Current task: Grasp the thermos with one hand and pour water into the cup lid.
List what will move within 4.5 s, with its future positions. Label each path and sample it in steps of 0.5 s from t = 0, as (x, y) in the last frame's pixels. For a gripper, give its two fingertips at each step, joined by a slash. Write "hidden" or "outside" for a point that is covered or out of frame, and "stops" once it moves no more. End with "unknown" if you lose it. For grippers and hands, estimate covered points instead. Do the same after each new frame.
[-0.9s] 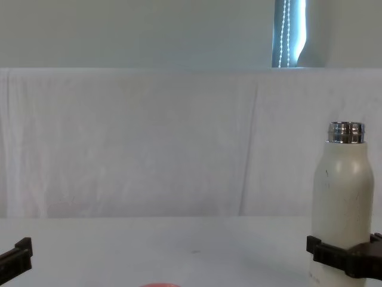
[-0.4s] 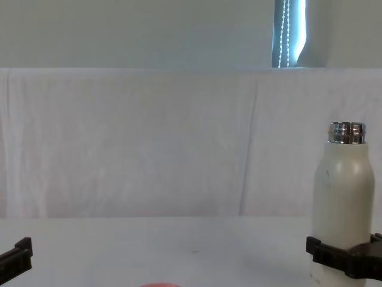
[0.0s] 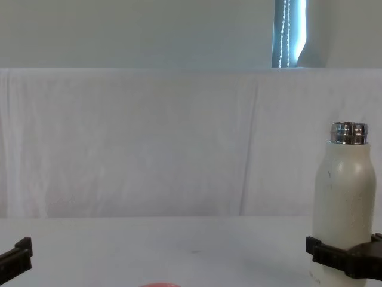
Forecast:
robot's right gripper: (306, 237)/(348, 232) (305, 237)/(347, 232) (307, 240)/(347, 235) (319, 244)/(360, 238) (329, 242)/(371, 236) (348, 245)/outside (354, 239)/outside (344, 242)/outside stops

